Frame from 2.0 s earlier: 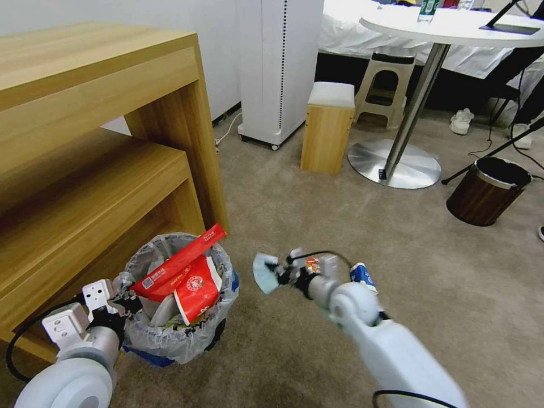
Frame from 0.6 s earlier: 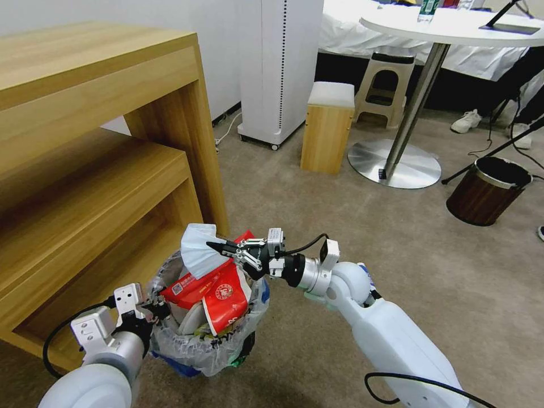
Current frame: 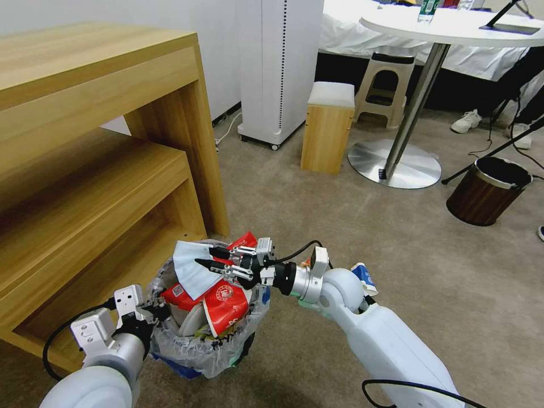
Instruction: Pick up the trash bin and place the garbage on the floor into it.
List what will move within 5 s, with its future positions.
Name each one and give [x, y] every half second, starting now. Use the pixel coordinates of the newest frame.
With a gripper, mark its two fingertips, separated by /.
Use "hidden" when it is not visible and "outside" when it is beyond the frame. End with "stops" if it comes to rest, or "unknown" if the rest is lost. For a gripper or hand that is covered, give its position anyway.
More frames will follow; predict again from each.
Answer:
trash bin with plastic liner: [209, 309] [196, 305] [187, 304] [187, 305] [187, 303] [186, 302] [184, 302] [185, 302] [185, 302] [186, 303] [188, 306]
light blue face mask: [197, 269] [184, 267] [176, 267] [176, 267] [176, 266] [175, 264] [173, 263] [174, 263] [175, 264] [175, 265] [177, 268]
blue and white paper cup: [363, 280] [363, 280] [363, 280] [363, 280] [360, 279] [352, 279] [345, 282] [350, 299] [354, 313] stops
crushed orange can: [311, 270] [311, 270] [311, 270] [311, 270] [308, 271] [300, 271] [293, 276] [295, 292] [297, 304] stops
robot's left gripper: [165, 292]/[165, 292] [155, 290]/[155, 290] [143, 293]/[143, 293] [143, 291]/[143, 291] [144, 290]/[144, 290] [142, 288]/[142, 288] [141, 288]/[142, 287] [142, 288]/[142, 288] [142, 287]/[142, 287] [142, 290]/[142, 290] [147, 294]/[147, 294]
robot's right gripper: [205, 251]/[199, 264] [252, 199]/[232, 221] [360, 188]/[328, 201] [428, 210]/[388, 217] [418, 214]/[377, 220] [413, 218]/[372, 225] [400, 224]/[362, 231] [390, 233]/[352, 240] [369, 289]/[337, 294] [358, 313]/[328, 316] [353, 317]/[325, 320]

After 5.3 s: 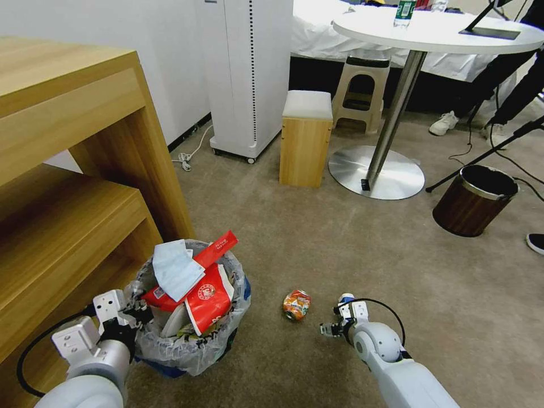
trash bin with plastic liner: [190, 308] [187, 306] [185, 306] [190, 309] [195, 311] [199, 314] [199, 314] [197, 313] [193, 310] stops
blue and white paper cup: [354, 313] [352, 313] [342, 312] [295, 303] [248, 294] [208, 289] [199, 297] [191, 301] [186, 298] stops
robot's left gripper: [144, 294]/[145, 294] [143, 292]/[143, 292] [140, 292]/[140, 292] [143, 296]/[143, 295] [152, 299]/[152, 299] [157, 298]/[157, 298] [155, 300]/[155, 300] [154, 297]/[154, 297] [149, 294]/[149, 294] stops
robot's right gripper: [350, 322]/[322, 325] [352, 327]/[336, 329] [349, 326]/[348, 326] [322, 276]/[322, 276] [253, 280]/[253, 280] [222, 311]/[222, 311] [209, 290]/[206, 300] [241, 286]/[235, 319] [302, 290]/[279, 308] [308, 302]/[287, 318] [298, 306]/[277, 320]

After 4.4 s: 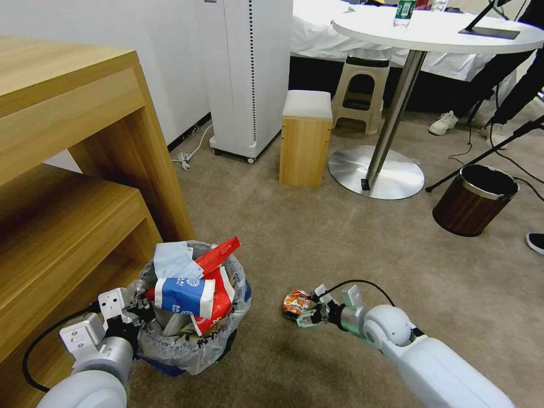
trash bin with plastic liner: [191, 309] [193, 308] [194, 307] [193, 307] [193, 306] [198, 304] [197, 308] [204, 310] [206, 310] [204, 309] [200, 326]
light blue face mask: [177, 267] [179, 267] [180, 268] [180, 267] [179, 267] [181, 268] [187, 269] [181, 276] [178, 280] [177, 283] [175, 301]
blue and white paper cup: [184, 297] [187, 297] [188, 296] [187, 296] [187, 295] [187, 295] [194, 299] [199, 306] [199, 308] [196, 308] [194, 319]
crushed orange can: [297, 304] [297, 304] [295, 301] [293, 295] [292, 290] [231, 298] [215, 269] [202, 271] [199, 271] [202, 269] [199, 286]
robot's left gripper: [147, 293]/[147, 293] [151, 293]/[151, 293] [151, 293]/[151, 293] [151, 294]/[151, 293] [150, 292]/[150, 292] [154, 293]/[154, 293] [154, 294]/[155, 294] [161, 294]/[161, 294] [163, 294]/[163, 294] [159, 293]/[159, 293] [154, 305]/[155, 305]
robot's right gripper: [308, 299]/[287, 315] [300, 306]/[279, 321] [299, 312]/[285, 322] [296, 313]/[291, 316] [292, 296]/[290, 298] [238, 306]/[238, 311] [225, 280]/[225, 285] [208, 269]/[207, 272] [208, 285]/[207, 289] [220, 252]/[216, 276] [288, 182]/[266, 209]

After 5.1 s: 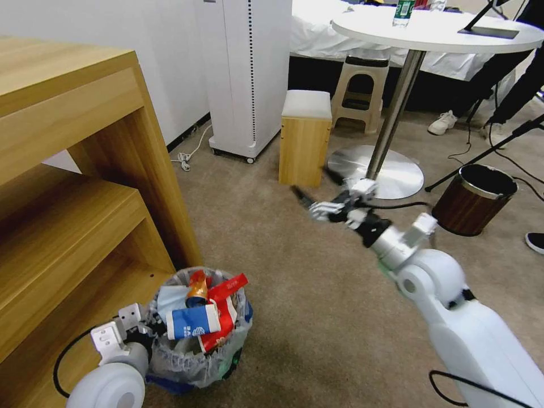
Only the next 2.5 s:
light blue face mask: [174, 304] [171, 316] [169, 317] stops
crushed orange can: [198, 289] [193, 298] stops
robot's left gripper: [157, 314]/[157, 314] [157, 335]/[157, 335] [142, 321]/[159, 314] [129, 286]/[171, 278] [122, 254]/[171, 249] [128, 251]/[175, 249]
robot's right gripper: [319, 170]/[290, 191] [359, 174]/[323, 188] [356, 178]/[320, 193] [392, 195]/[351, 204] [435, 216]/[387, 218] [440, 215]/[391, 218]

